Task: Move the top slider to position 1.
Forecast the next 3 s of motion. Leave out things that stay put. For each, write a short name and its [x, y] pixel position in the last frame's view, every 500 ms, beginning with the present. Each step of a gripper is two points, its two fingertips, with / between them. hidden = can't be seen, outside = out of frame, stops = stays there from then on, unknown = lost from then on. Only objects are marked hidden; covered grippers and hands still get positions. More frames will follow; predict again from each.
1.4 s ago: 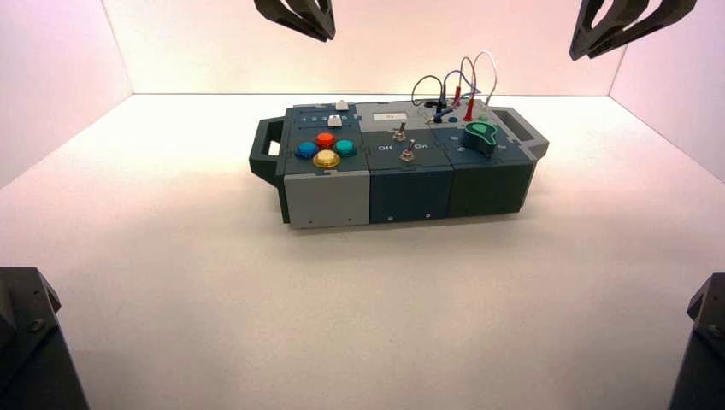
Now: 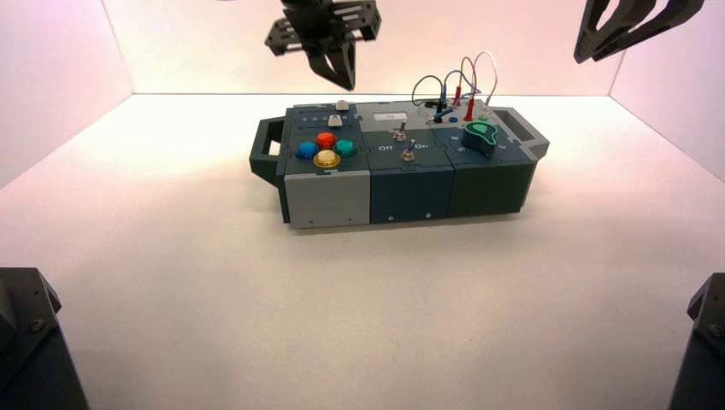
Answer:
white slider knob: [341, 105] [341, 105] [339, 105] [326, 106] [311, 107] [305, 108] [305, 108]
robot's left gripper: [354, 69]/[354, 69] [367, 85]/[367, 85] [358, 93]/[358, 93] [349, 97]/[350, 97] [326, 96]/[326, 96] [316, 98]/[316, 98] [324, 62]/[324, 62]

